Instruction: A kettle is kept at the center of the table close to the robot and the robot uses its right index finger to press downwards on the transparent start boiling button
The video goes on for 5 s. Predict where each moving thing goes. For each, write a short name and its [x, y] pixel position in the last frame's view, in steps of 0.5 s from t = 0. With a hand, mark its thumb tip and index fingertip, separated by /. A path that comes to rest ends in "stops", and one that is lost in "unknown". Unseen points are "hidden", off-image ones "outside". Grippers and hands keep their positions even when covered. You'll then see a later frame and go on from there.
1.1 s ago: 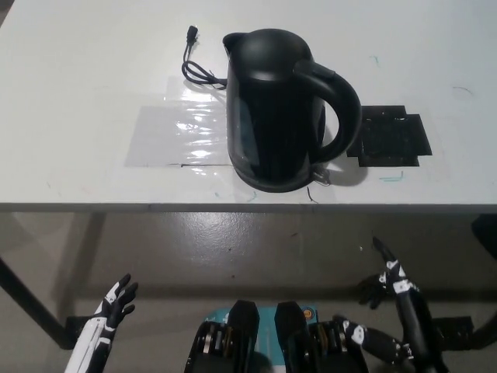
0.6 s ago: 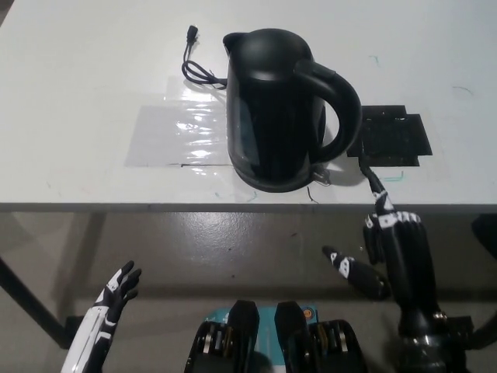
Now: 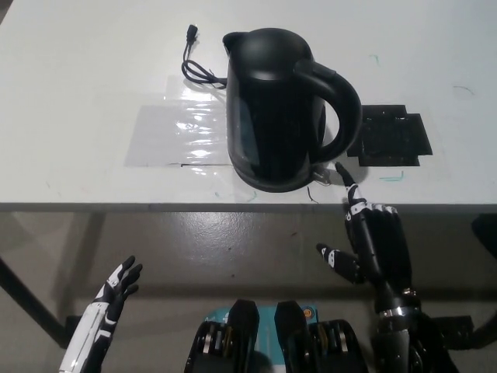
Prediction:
left robot hand: [137, 288]/[133, 257] [137, 286]/[132, 256] [137, 285]/[133, 256] [137, 285]/[133, 255] [137, 284]/[133, 254] [136, 282]/[133, 253] [138, 283]/[134, 253] [139, 281]/[136, 252] stops
right robot hand: [318, 246]/[338, 164] [324, 254]/[335, 176] [321, 243]/[331, 164] [319, 244]/[327, 167] [320, 248]/[326, 170] [318, 243]/[323, 167] [318, 239]/[325, 164] [317, 234]/[324, 162] [315, 235]/[319, 163] [315, 239]/[316, 164] [310, 251]/[315, 176]

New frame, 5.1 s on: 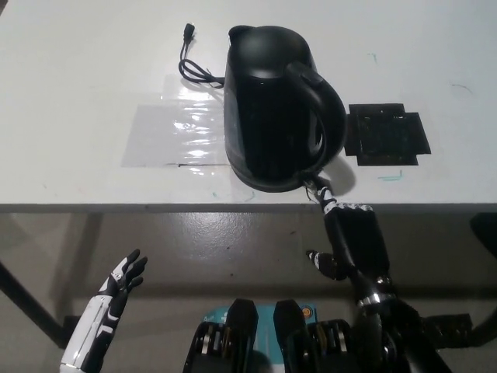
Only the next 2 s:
right robot hand: [308, 253]/[315, 179] [312, 248]/[339, 155] [336, 310]/[360, 221] [353, 331]/[387, 250] [347, 319]/[391, 241]

